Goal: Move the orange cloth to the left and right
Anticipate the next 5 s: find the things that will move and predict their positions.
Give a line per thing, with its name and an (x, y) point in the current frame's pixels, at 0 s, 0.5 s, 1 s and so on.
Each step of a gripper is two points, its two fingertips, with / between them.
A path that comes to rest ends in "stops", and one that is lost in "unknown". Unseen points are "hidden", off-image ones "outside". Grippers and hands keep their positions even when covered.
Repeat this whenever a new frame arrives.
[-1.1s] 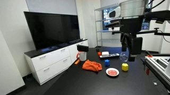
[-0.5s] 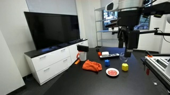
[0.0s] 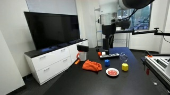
orange cloth: (92, 66) (92, 66) (92, 66) (92, 66) (92, 66) (93, 66) (94, 69) (95, 71) (97, 64) (98, 60) (95, 66)
gripper: (111, 48)/(108, 54) (103, 52)/(96, 57) (103, 56)/(96, 61) (95, 59)/(88, 63) (94, 64)/(88, 67) (92, 66)/(90, 67) (92, 69)/(91, 70) (92, 73)/(91, 73) (96, 63)/(95, 64) (97, 60)/(97, 60) (91, 68)/(90, 69)

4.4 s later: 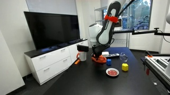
orange cloth: (99, 59) (95, 65) (92, 71) (92, 69) (94, 66) (95, 63) stops
gripper: (98, 59)/(97, 60) (92, 66)/(91, 67) (89, 72)/(88, 73) (93, 64)/(92, 65) (94, 62)/(93, 62) (96, 61)/(92, 64) (95, 51)/(88, 54) (99, 48)/(94, 52) stops

